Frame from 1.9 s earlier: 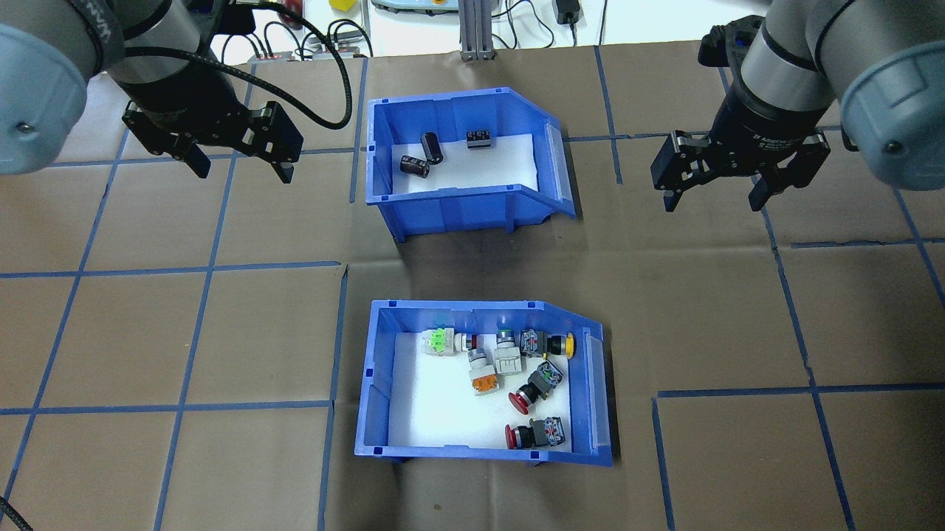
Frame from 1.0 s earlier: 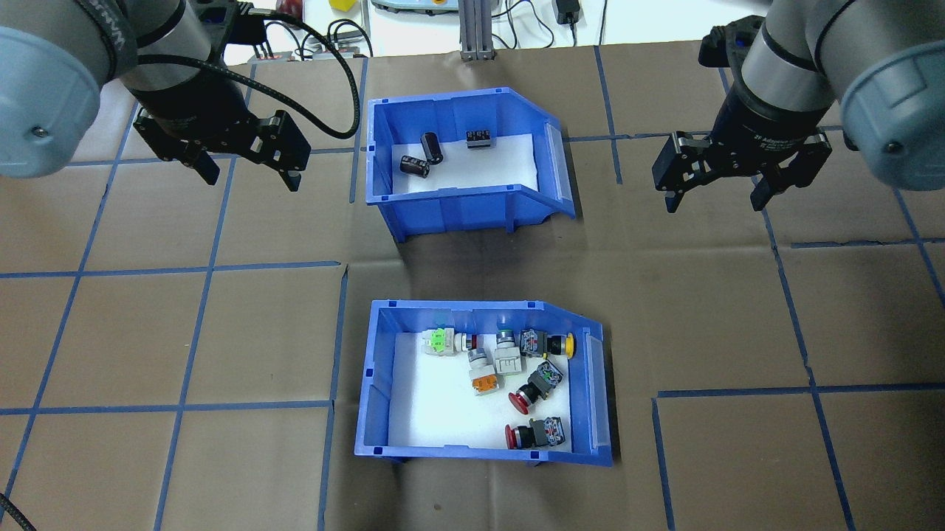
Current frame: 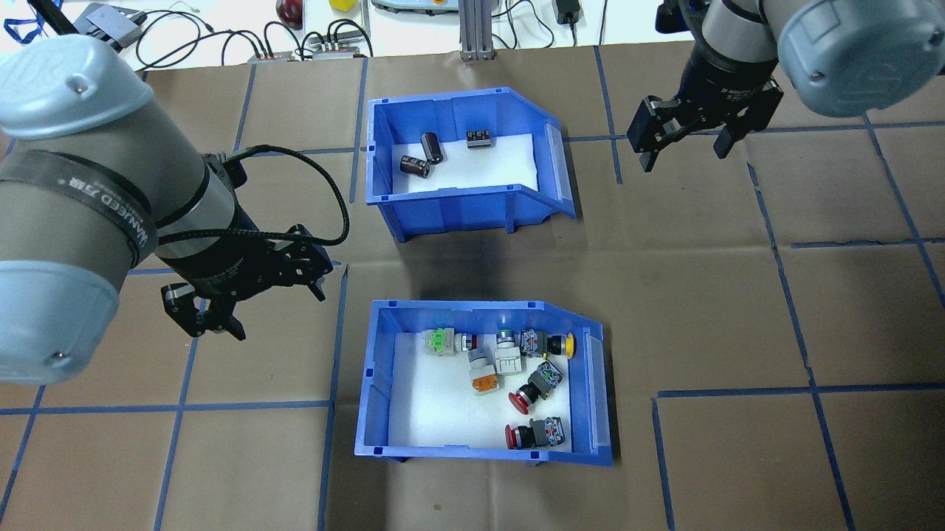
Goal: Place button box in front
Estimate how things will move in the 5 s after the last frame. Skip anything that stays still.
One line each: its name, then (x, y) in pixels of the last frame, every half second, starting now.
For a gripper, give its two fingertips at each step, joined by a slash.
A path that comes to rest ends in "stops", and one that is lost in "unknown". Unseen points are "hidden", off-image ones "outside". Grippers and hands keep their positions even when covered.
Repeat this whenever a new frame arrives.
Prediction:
blue bin with push buttons: (484, 382) (484, 382) (484, 382) (484, 382) (484, 382) (484, 382) (484, 382) (484, 381) (482, 367) (446, 277) (439, 191)
blue bin with black capacitors: (467, 162) (467, 162) (467, 162) (467, 162) (467, 162) (467, 162) (467, 162) (475, 151) (528, 118) (622, 94) (703, 89)
robot's left gripper: (243, 326)/(316, 293) (299, 414)/(351, 348) (365, 490)/(389, 409) (410, 517)/(415, 435) (441, 493)/(442, 416) (452, 513)/(453, 436) (456, 498)/(455, 448) (455, 464)/(455, 463) (458, 440)/(458, 440) (427, 345)/(427, 345) (430, 235)/(430, 235)
robot's right gripper: (647, 167)/(716, 155) (586, 147)/(631, 109) (509, 168)/(533, 119) (450, 164)/(458, 113) (445, 200)/(445, 154) (451, 215)/(450, 191) (450, 206)/(450, 201) (449, 192)/(449, 188) (503, 150)/(503, 146) (600, 122)/(600, 117) (701, 124)/(701, 119)

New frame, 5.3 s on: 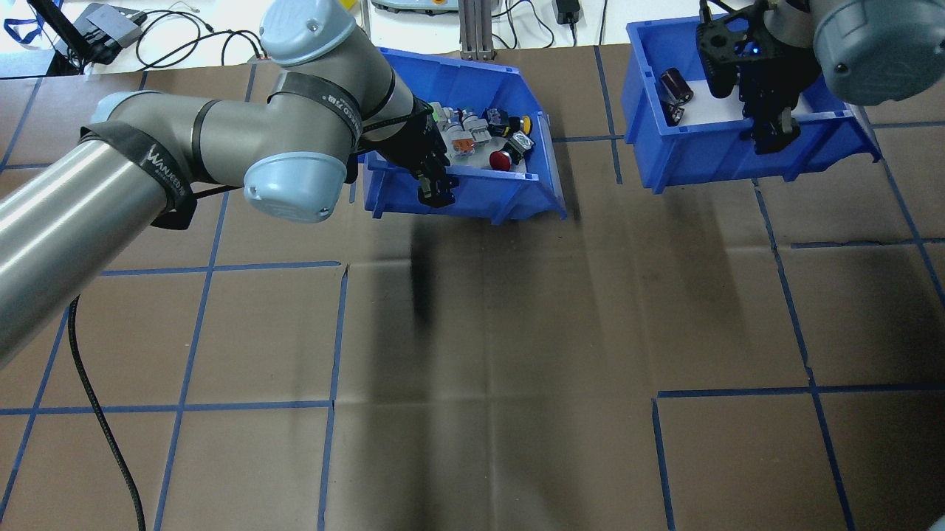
blue bin with push buttons: (459, 137) (486, 130) (495, 130) (495, 136) (496, 147) (493, 153) (489, 159) stops
blue bin with black capacitors: (746, 102) (762, 134) (769, 153) (769, 158) (769, 162) (769, 172) (768, 200) (756, 231) (696, 273) (615, 306) (559, 324)
robot's left gripper: (454, 187)/(454, 187) (478, 172)/(478, 172) (488, 175)/(488, 175) (474, 181)/(474, 181) (480, 193)/(480, 184) (473, 209)/(472, 162) (459, 196)/(459, 144) (364, 219)/(392, 160) (275, 236)/(345, 202) (214, 222)/(294, 220) (211, 223)/(291, 228)
robot's right gripper: (745, 142)/(744, 138) (772, 180)/(770, 176) (779, 201)/(777, 197) (779, 204)/(777, 199) (778, 207)/(777, 201) (776, 221)/(775, 215) (773, 248)/(772, 242) (748, 302)/(747, 295) (682, 351)/(681, 343) (598, 380)/(598, 371) (541, 396)/(540, 388)

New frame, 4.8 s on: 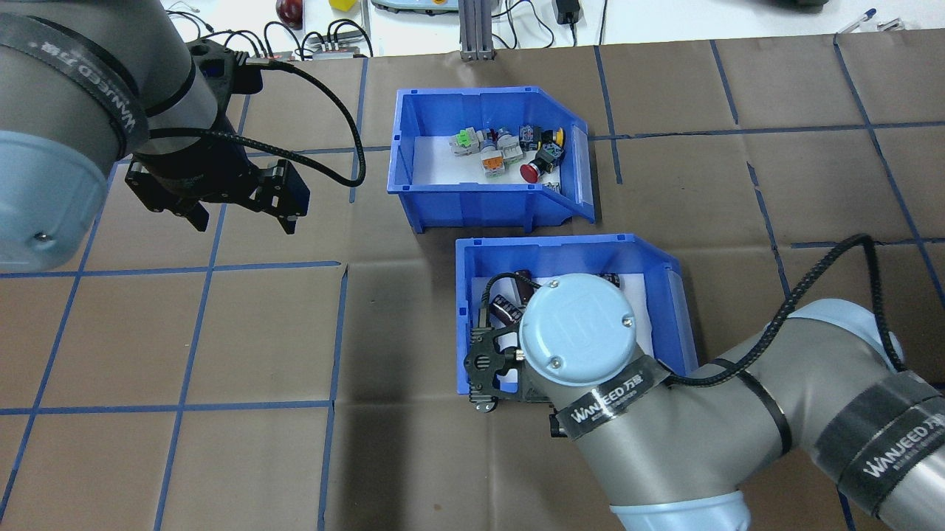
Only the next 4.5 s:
blue bin with black capacitors: (573, 314) (546, 335) (544, 346) stops
robot's left gripper: (209, 223)/(289, 226) (225, 222)/(303, 226) (228, 222)/(306, 227) (227, 222)/(304, 227) (213, 220)/(291, 222) (200, 219)/(277, 222) (185, 229)/(264, 232) stops
robot's right gripper: (559, 389)/(559, 381) (531, 404)/(531, 396) (531, 439)/(527, 370) (526, 421)/(523, 350) (554, 399)/(555, 322) (624, 306)/(653, 241) (665, 207)/(731, 169) (659, 178)/(736, 169) (662, 183)/(738, 179) (668, 181)/(745, 177)

